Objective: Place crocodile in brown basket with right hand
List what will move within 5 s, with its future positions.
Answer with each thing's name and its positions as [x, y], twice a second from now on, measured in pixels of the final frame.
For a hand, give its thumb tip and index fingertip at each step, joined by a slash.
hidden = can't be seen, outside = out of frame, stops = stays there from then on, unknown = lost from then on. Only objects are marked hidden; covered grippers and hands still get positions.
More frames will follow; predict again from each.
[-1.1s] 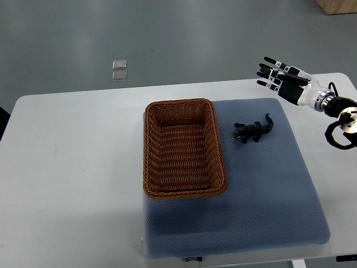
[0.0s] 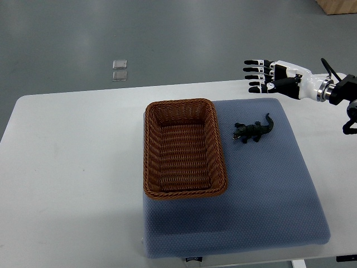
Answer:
toy crocodile: [253, 130] [253, 130] [253, 130] [253, 130] [253, 130] [253, 130] [252, 130] [250, 129] [248, 129] [246, 127] [245, 122]
five-fingered robot hand: [249, 90]/[245, 63] [249, 118]/[228, 83] [257, 130]/[229, 101] [260, 134]/[235, 105] [258, 137]/[233, 110] [257, 139]/[233, 112] [256, 139]/[235, 115] [254, 138]/[236, 118] [252, 137]/[237, 122] [251, 135]/[237, 121] [251, 130]/[237, 116]

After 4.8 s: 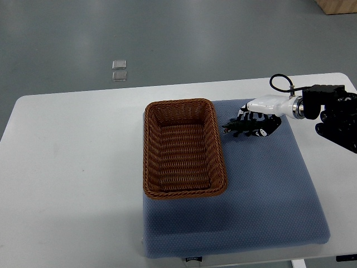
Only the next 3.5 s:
toy crocodile: [245, 126] [244, 117] [241, 104] [206, 107] [180, 132] [170, 139] stops
five-fingered robot hand: [251, 133]/[237, 119] [250, 124]/[236, 110] [245, 111]/[233, 98] [214, 113]/[199, 104] [188, 135]/[165, 122] [206, 128]/[177, 89] [242, 94]/[236, 60] [273, 93]/[258, 77]

